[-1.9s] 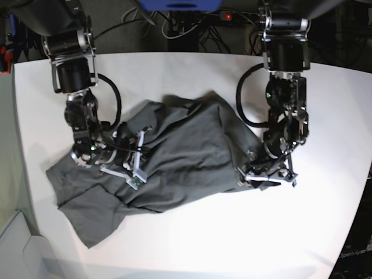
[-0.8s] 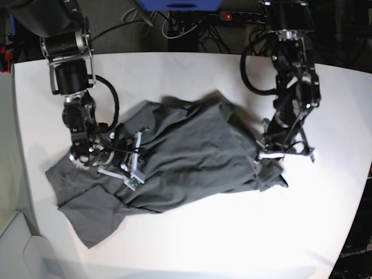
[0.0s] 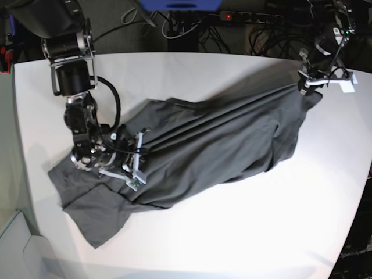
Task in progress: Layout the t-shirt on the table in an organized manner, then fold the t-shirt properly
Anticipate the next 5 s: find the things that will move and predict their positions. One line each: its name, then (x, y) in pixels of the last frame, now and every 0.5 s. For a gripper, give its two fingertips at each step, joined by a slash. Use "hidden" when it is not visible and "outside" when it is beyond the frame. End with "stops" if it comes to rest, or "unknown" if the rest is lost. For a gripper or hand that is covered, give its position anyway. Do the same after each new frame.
grey t-shirt: (180, 155) (182, 152) (181, 152) (180, 152) (180, 152) (179, 152) (179, 152) (179, 151) (185, 147) (194, 141) (203, 136)
robot's left gripper: (306, 94)/(306, 95) (305, 83)/(305, 84) (312, 75)/(299, 89) (315, 149)/(303, 164) (275, 175)/(264, 191) (246, 160)/(231, 173) (253, 147)/(236, 158) (253, 145)/(236, 155) (273, 142)/(255, 152) (275, 140)/(257, 150) (294, 130)/(276, 137)
robot's right gripper: (144, 152)/(143, 153) (143, 153)/(142, 153) (142, 152)/(142, 153) (141, 169)/(141, 169) (169, 175)/(168, 176) (155, 159)/(154, 160) (153, 198)/(144, 208) (165, 191)/(155, 205) (167, 194)/(157, 208) (176, 194)/(165, 208) (179, 182)/(168, 196)

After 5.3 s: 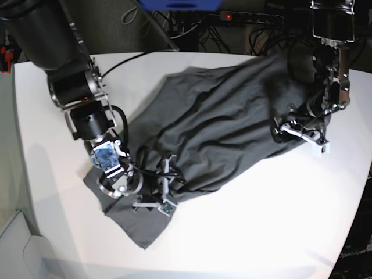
grey t-shirt: (207, 135) (207, 135) (207, 135) (207, 135) (206, 134) (205, 134) (204, 134) (203, 134) (188, 131) (163, 126) (163, 125)
robot's left gripper: (294, 128)/(276, 135) (294, 128)/(276, 135) (294, 128)/(276, 135) (294, 128)/(276, 135) (294, 128)/(275, 135) (288, 125)/(268, 132) (274, 139)/(254, 145) (297, 142)/(278, 151) (307, 144)/(289, 155) (300, 146)/(285, 159) (257, 150)/(240, 160)
robot's right gripper: (183, 180)/(172, 193) (174, 193)/(161, 205) (176, 184)/(163, 196) (164, 191)/(160, 194) (138, 225)/(137, 225) (131, 225)/(129, 226) (150, 192)/(147, 194) (163, 161)/(151, 167) (132, 151)/(123, 155) (93, 140)/(91, 141) (148, 156)/(141, 161)

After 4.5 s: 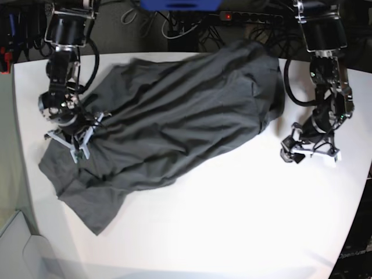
grey t-shirt: (163, 126) (163, 125) (162, 125) (160, 125) (157, 125) (167, 127) (185, 130) (183, 128) (183, 128) (181, 128) (177, 128)
robot's left gripper: (300, 146)/(285, 159) (257, 150)/(240, 160) (243, 138)/(224, 146) (230, 128)/(223, 131) (228, 162)/(226, 163) (210, 128)/(208, 128) (269, 172)/(267, 172) (275, 142)/(270, 144) (303, 131)/(276, 146) (290, 137)/(267, 156) (262, 139)/(229, 141)
robot's right gripper: (93, 140)/(91, 141) (148, 156)/(141, 161) (150, 139)/(143, 144) (150, 139)/(143, 144) (150, 139)/(143, 144) (150, 139)/(143, 144) (150, 139)/(143, 144) (150, 138)/(143, 143) (150, 138)/(143, 143) (151, 139)/(144, 144) (151, 146)/(144, 150)

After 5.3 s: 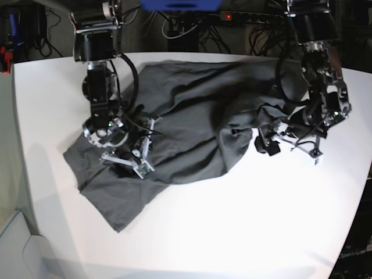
grey t-shirt: (177, 127) (177, 127) (177, 127) (176, 127) (181, 131) (188, 138) (196, 145) (198, 148) (200, 151) (200, 152) (203, 152)
robot's left gripper: (286, 139)/(256, 149) (268, 144)/(240, 155) (268, 149)/(243, 160) (252, 149)/(225, 157) (243, 150)/(236, 153) (259, 180)/(256, 181) (260, 223)/(257, 223) (261, 246)/(258, 245) (274, 238)/(256, 234) (281, 149)/(263, 145) (301, 134)/(284, 134)
robot's right gripper: (151, 145)/(145, 150) (151, 145)/(145, 150) (151, 145)/(145, 150) (151, 145)/(145, 150) (152, 145)/(145, 150) (151, 145)/(144, 150) (151, 144)/(144, 149) (152, 141)/(145, 146) (153, 138)/(143, 145) (145, 146)/(135, 154) (138, 153)/(136, 154)

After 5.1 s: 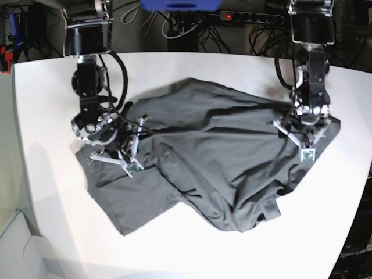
grey t-shirt: (203, 152) (198, 150) (191, 139) (189, 136) (189, 135) (189, 135) (189, 135) (189, 135) (189, 135) (193, 136) (202, 140)
robot's left gripper: (300, 129)/(283, 129) (279, 102)/(262, 103) (272, 79)/(253, 77) (274, 124)/(261, 124) (241, 158)/(241, 158) (269, 155)/(268, 155) (283, 166)/(283, 167) (303, 196)/(303, 196) (261, 156)/(261, 156) (274, 148)/(274, 148) (296, 165)/(296, 165)
robot's right gripper: (137, 149)/(135, 150) (119, 154)/(117, 155) (104, 157)/(102, 158) (106, 157)/(104, 158) (108, 157)/(107, 158) (108, 157)/(107, 158) (111, 159)/(109, 159) (110, 158)/(109, 159) (110, 159)/(109, 160) (111, 159)/(109, 160) (104, 158)/(102, 159)

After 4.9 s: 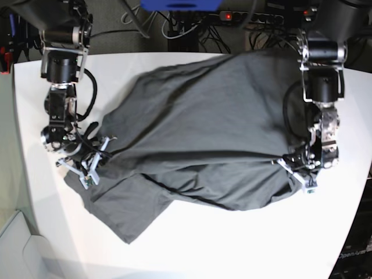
grey t-shirt: (201, 138) (204, 144) (204, 144) (202, 146) (202, 147) (204, 148) (208, 147) (216, 144) (224, 142) (230, 139) (233, 135)
robot's left gripper: (293, 160)/(293, 160) (297, 171)/(297, 171) (305, 191)/(304, 191) (271, 129)/(271, 129) (271, 134)/(270, 134) (281, 132)/(281, 132) (289, 130)/(289, 130) (302, 126)/(302, 126) (314, 119)/(314, 119) (316, 117)/(316, 117) (328, 122)/(328, 122)
robot's right gripper: (104, 159)/(102, 159) (104, 157)/(102, 158) (94, 170)/(92, 171) (149, 179)/(134, 191) (150, 180)/(135, 190) (150, 184)/(143, 189) (154, 172)/(140, 182) (162, 169)/(144, 181) (160, 180)/(148, 186) (168, 210)/(164, 212) (169, 209)/(165, 211)

